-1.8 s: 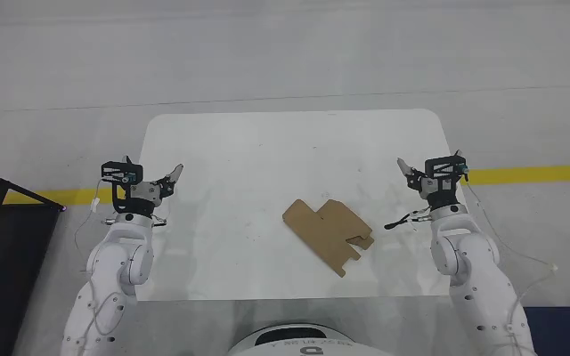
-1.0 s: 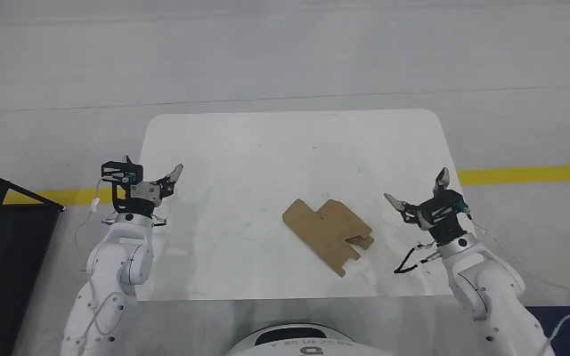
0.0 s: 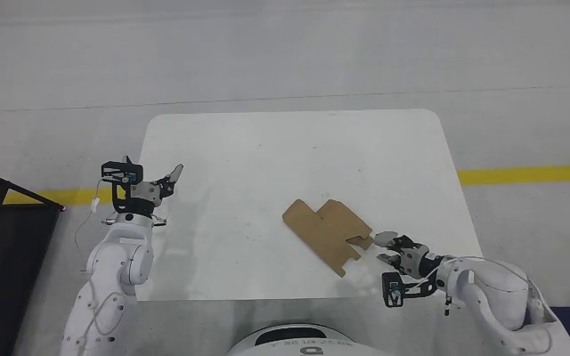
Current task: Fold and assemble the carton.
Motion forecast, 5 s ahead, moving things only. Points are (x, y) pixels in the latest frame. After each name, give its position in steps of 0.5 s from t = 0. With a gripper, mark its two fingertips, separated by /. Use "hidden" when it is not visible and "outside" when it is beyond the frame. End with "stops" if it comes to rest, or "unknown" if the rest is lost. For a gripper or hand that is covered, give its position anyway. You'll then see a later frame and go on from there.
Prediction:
brown cardboard carton: (329, 234) (326, 216) (323, 198) (324, 185) (327, 177) (330, 168) (313, 183) (291, 169) (282, 150) (232, 107) (201, 84)
robot's left gripper: (126, 159)/(185, 167) (126, 159)/(185, 167) (126, 159)/(185, 167) (126, 159)/(185, 167) (130, 158)/(188, 168) (226, 165)/(262, 219) (277, 181)/(286, 196) (267, 174)/(267, 175) (256, 171)/(256, 171) (243, 136)/(243, 136) (206, 128)/(205, 129)
robot's right gripper: (378, 258)/(376, 231) (365, 252)/(361, 227) (342, 230)/(341, 223) (345, 175)/(345, 175) (349, 166)/(349, 166) (353, 174)/(353, 174) (329, 194)/(329, 194) (362, 185)/(374, 174) (397, 194)/(458, 166) stops

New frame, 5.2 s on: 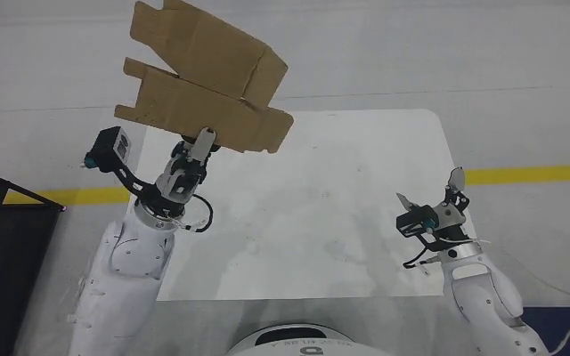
brown cardboard carton: (204, 84) (301, 155) (310, 174) (288, 168) (284, 171) (289, 180) (294, 183) (321, 164) (320, 161) (300, 167) (290, 170)
robot's left gripper: (213, 128)/(213, 129) (271, 150)/(272, 150) (284, 172)/(284, 172) (256, 163)/(256, 163) (269, 187)/(269, 187) (276, 201)/(276, 202) (269, 202)/(269, 203) (223, 164)/(244, 197) (258, 171)/(283, 216) (270, 158)/(285, 199) (235, 147)/(248, 181)
robot's right gripper: (397, 194)/(458, 166) (397, 194)/(458, 166) (397, 194)/(458, 166) (379, 198)/(440, 168) (335, 209)/(376, 169) (313, 215)/(337, 176) (316, 191)/(317, 190) (356, 157)/(356, 157) (342, 160)/(342, 160) (310, 171)/(310, 171) (325, 159)/(325, 159)

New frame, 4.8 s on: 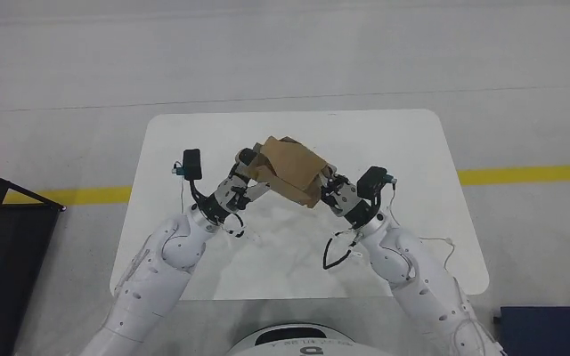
brown cardboard carton: (289, 170) (292, 170) (295, 169) (290, 161) (287, 157) (290, 160) (294, 163) (296, 174) (296, 185) (296, 191) (298, 190)
robot's left gripper: (255, 152)/(269, 187) (228, 147)/(244, 190) (251, 163)/(260, 188) (258, 173)/(258, 173) (251, 158)/(251, 158) (255, 164)/(255, 164) (257, 173)/(257, 173) (262, 182)/(262, 182) (261, 181)/(261, 182) (254, 169)/(257, 175) (249, 175)/(266, 225)
robot's right gripper: (314, 165)/(314, 165) (326, 157)/(327, 156) (320, 157)/(321, 157) (317, 161)/(318, 161) (353, 185)/(360, 162) (336, 208)/(327, 173) (323, 206)/(312, 171) (341, 196)/(326, 166) (320, 208)/(303, 184) (308, 203)/(308, 203) (335, 178)/(334, 178)

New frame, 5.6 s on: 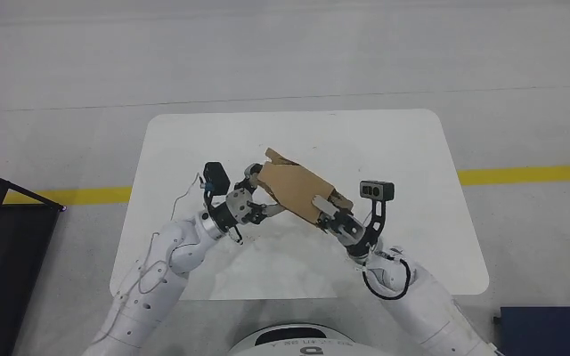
brown cardboard carton: (300, 190) (327, 179) (319, 189) (306, 194) (300, 196) (295, 197) (296, 192) (303, 188) (306, 185) (305, 187) (304, 192)
robot's left gripper: (262, 166)/(288, 208) (240, 158)/(269, 196) (222, 126)/(259, 161) (237, 128)/(279, 168) (242, 131)/(283, 172) (251, 133)/(291, 177) (224, 126)/(267, 166) (228, 129)/(271, 175) (252, 129)/(292, 176) (232, 123)/(273, 166) (223, 128)/(265, 166)
robot's right gripper: (312, 196)/(311, 196) (350, 169)/(350, 170) (347, 175)/(346, 175) (324, 182)/(323, 182) (317, 179)/(316, 179) (306, 181)/(306, 182) (306, 180)/(305, 180) (323, 169)/(322, 169) (319, 174)/(319, 174) (319, 174)/(318, 175) (306, 185)/(305, 185)

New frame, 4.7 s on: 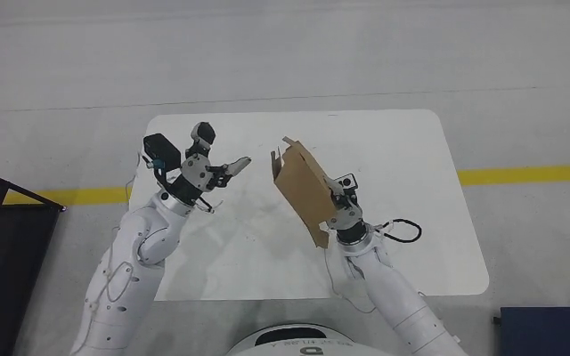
brown cardboard carton: (305, 190) (304, 194) (302, 199) (295, 209) (284, 221) (289, 219) (299, 214) (299, 215) (297, 219) (304, 211) (308, 212)
robot's left gripper: (208, 124)/(252, 161) (246, 133)/(283, 177) (248, 134)/(283, 181) (217, 128)/(256, 163) (246, 121)/(280, 169) (250, 128)/(281, 178) (217, 130)/(252, 172) (247, 142)/(281, 190) (256, 142)/(285, 195) (229, 117)/(266, 170) (264, 122)/(293, 184)
robot's right gripper: (322, 175)/(322, 175) (301, 189)/(300, 189) (306, 187)/(306, 187) (319, 186)/(319, 187) (302, 204)/(301, 204) (296, 208)/(296, 208) (314, 198)/(313, 198) (314, 199)/(314, 200) (309, 202)/(309, 202) (327, 190)/(327, 190) (323, 195)/(323, 195)

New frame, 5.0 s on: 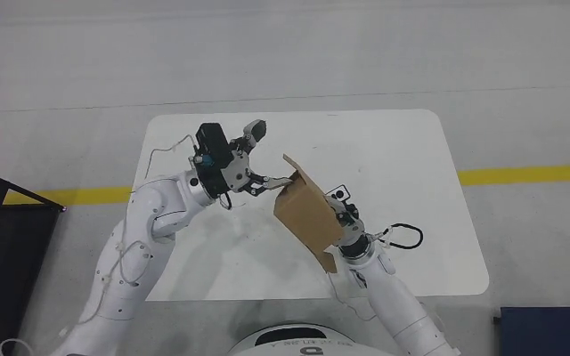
brown cardboard carton: (308, 212) (308, 212) (325, 214) (323, 224) (319, 219) (317, 212) (317, 210) (317, 212) (318, 213) (317, 216) (312, 220)
robot's left gripper: (264, 122)/(293, 184) (260, 117)/(292, 180) (239, 119)/(269, 179) (284, 122)/(293, 195) (310, 151)/(309, 190) (299, 149)/(301, 185) (290, 135)/(295, 181) (268, 109)/(286, 185) (283, 116)/(299, 188) (243, 70)/(271, 146) (305, 100)/(309, 172)
robot's right gripper: (323, 195)/(323, 195) (323, 195)/(323, 195) (341, 198)/(341, 198) (339, 208)/(338, 209) (333, 202)/(333, 203) (331, 194)/(331, 195) (331, 192)/(331, 192) (329, 192)/(328, 192) (333, 195)/(332, 196) (331, 198)/(330, 199) (327, 202)/(326, 202)

